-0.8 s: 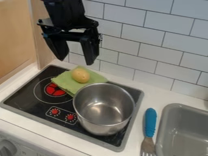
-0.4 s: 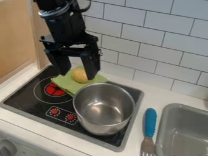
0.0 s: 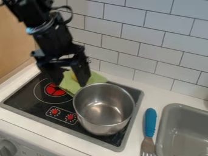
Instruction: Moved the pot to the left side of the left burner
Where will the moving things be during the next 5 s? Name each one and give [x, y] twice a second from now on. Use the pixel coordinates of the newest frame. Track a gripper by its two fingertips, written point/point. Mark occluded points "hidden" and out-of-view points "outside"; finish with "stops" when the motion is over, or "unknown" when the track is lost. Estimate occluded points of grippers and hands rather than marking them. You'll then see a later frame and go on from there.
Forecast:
stainless steel pot: [104, 109] [104, 109] [104, 109] [104, 109] [104, 109] [107, 110] [108, 108] [76, 96] [45, 84] [25, 83] [20, 88]
black robot gripper: [58, 85]/[83, 86] [57, 95]/[81, 96] [55, 105]/[80, 106] [61, 107]/[85, 109] [72, 107]/[85, 109] [76, 109]/[83, 110] [78, 106]/[82, 107] [45, 96]/[49, 98] [13, 87]/[16, 88] [0, 85]/[1, 86] [0, 89]/[0, 91]

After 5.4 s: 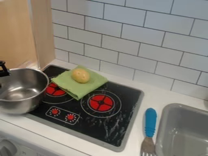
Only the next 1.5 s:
stainless steel pot: [18, 91] [20, 87] stops
black robot gripper: [0, 92]/[0, 94] [0, 89]/[0, 91] [0, 79]/[0, 82] [0, 69]/[1, 72]

